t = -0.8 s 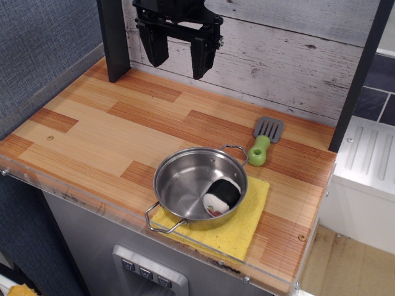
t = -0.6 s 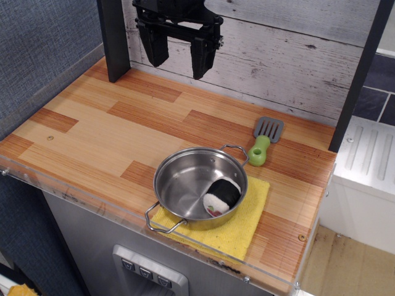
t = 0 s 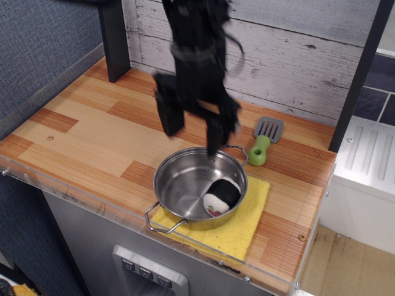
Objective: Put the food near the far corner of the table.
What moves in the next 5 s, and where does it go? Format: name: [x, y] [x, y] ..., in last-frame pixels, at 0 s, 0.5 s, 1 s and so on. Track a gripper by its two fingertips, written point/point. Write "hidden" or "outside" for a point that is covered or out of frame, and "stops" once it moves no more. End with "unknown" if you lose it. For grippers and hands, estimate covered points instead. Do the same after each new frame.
plush sushi roll: [222, 197] [221, 197] [211, 188] [216, 172] [214, 180] [212, 186] [211, 185] [211, 186] [212, 189] [202, 129] [169, 70]
black robot gripper: [172, 134]/[214, 154] [185, 167]/[225, 193] [182, 186]/[221, 210] [191, 173]/[214, 187] [158, 82]/[169, 87] [154, 69]/[170, 76] [177, 116]/[208, 132] [190, 153]/[225, 174] [196, 183]/[229, 205] [193, 126]/[215, 141] [159, 69]/[176, 79]

